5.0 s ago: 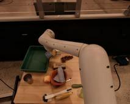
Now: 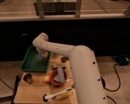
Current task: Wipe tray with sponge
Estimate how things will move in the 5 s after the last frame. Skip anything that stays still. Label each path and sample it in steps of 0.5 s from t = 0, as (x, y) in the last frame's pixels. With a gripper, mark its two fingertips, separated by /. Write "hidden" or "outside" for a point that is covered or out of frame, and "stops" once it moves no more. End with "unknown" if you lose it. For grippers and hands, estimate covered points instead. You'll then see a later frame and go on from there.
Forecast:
robot's right gripper: (42, 55)/(41, 55) (41, 56)/(41, 55) (41, 56)/(40, 55) (41, 56)/(40, 55) (40, 56)/(40, 55) (40, 56)/(39, 55) (40, 56)/(39, 56) stops

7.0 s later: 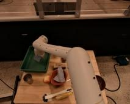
grey-blue sponge: (38, 58) (38, 58) (39, 59) (40, 60) (40, 62) (39, 65) (39, 67) (39, 64) (36, 64) (34, 66) (41, 65)
robot's right gripper: (39, 56)/(38, 56) (39, 56)/(38, 56) (39, 57)/(39, 56) (40, 58)/(40, 58) (41, 59)/(41, 59) (37, 62)/(36, 62) (39, 65)/(38, 65) (40, 61)/(40, 61) (35, 62)/(34, 62) (34, 65)/(33, 65) (41, 63)/(41, 63)

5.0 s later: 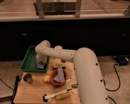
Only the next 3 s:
grey-blue sponge: (41, 65) (39, 62) (35, 64) (34, 65) (39, 62) (39, 60) (37, 60)
robot's right gripper: (41, 63)/(41, 63) (39, 60)/(38, 60) (32, 62)/(31, 62) (34, 66)/(33, 66) (40, 61)/(39, 61) (38, 59)/(37, 59) (36, 60)/(35, 60)

